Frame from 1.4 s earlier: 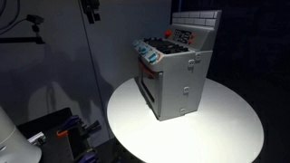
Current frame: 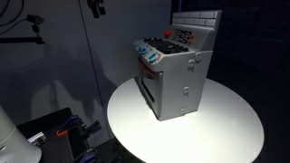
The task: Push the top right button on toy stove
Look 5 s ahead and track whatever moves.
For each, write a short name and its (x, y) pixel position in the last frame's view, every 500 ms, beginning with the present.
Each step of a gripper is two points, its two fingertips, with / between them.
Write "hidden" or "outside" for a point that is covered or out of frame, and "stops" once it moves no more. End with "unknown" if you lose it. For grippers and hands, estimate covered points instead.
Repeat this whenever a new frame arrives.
gripper: (103, 15)/(97, 18) (120, 10)/(116, 14) (138, 14)/(134, 17) (154, 16)/(150, 19) (161, 19)/(156, 21) (161, 19)/(156, 22) (171, 22)/(167, 23) (183, 27)/(179, 27) (189, 30)/(184, 30) (193, 33)/(188, 33) (194, 35)/(190, 34)

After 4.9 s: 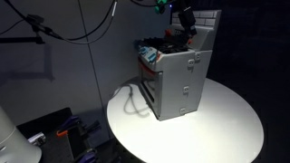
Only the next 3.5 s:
gripper: (194, 35)/(190, 34) (195, 35)/(190, 34) (196, 36)/(191, 36) (196, 36)/(192, 36) (197, 36)/(192, 36) (193, 32)/(188, 32) (178, 29)/(173, 29) (161, 27)/(154, 27)

